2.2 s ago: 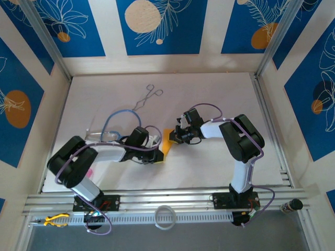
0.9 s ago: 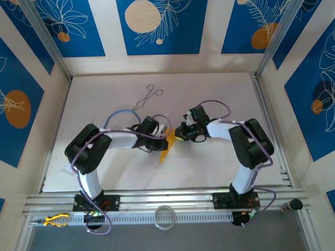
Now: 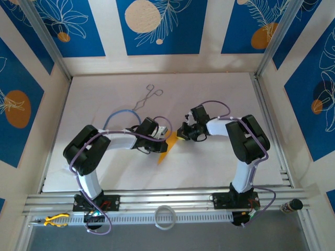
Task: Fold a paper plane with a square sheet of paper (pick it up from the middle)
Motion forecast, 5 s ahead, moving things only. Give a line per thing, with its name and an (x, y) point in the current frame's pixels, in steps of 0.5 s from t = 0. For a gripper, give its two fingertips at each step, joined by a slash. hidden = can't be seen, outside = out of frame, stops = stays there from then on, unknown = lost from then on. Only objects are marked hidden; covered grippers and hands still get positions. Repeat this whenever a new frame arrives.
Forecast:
robot's left gripper: (167, 151)/(167, 151) (167, 151)/(167, 151) (165, 152)/(165, 153) (170, 148)/(171, 148) (169, 155)/(170, 155) (162, 157)/(164, 157) (156, 148)/(161, 148) (158, 150)/(163, 150) (163, 151)/(167, 151) (164, 152)/(168, 152) (170, 152)/(172, 152)
robot's right gripper: (178, 136)/(178, 136) (185, 125)/(185, 126) (174, 138)/(174, 138) (175, 138)/(175, 138) (175, 138)/(175, 138) (174, 138)/(174, 138) (179, 138)/(181, 139) (179, 142)/(181, 143) (176, 145)/(178, 146) stops

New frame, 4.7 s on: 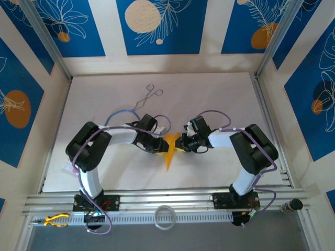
orange folded paper plane: (171, 147) (170, 148) (167, 148) (165, 149) (165, 149) (166, 149) (166, 149) (166, 149) (166, 149) (166, 149) (163, 145)
robot's left gripper: (165, 153)/(169, 152) (171, 151)/(172, 151) (167, 149)/(168, 149) (165, 151)/(165, 151) (165, 149)/(167, 149) (165, 149)/(169, 149) (163, 149)/(168, 149) (161, 151)/(167, 151) (163, 153)/(167, 153) (164, 155)/(166, 155) (162, 146)/(162, 146)
robot's right gripper: (175, 147)/(177, 148) (175, 147)/(176, 148) (174, 142)/(178, 144) (168, 143)/(172, 145) (172, 145)/(173, 145) (173, 145)/(173, 145) (173, 145)/(173, 145) (173, 145)/(173, 145) (173, 146)/(173, 146) (173, 146)/(173, 146) (180, 138)/(183, 140)

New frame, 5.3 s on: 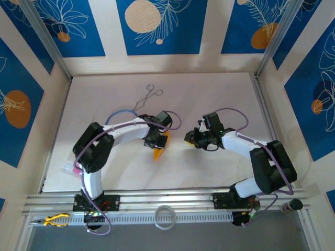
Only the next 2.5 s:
robot's left gripper: (158, 147)/(159, 147) (157, 148)/(159, 149) (156, 148)/(161, 149) (157, 148)/(165, 148) (157, 144)/(166, 144) (149, 129)/(163, 129)
robot's right gripper: (185, 140)/(188, 142) (185, 141)/(188, 143) (186, 141)/(188, 143) (189, 138)/(192, 140) (196, 135)/(201, 138) (210, 120)/(221, 124)

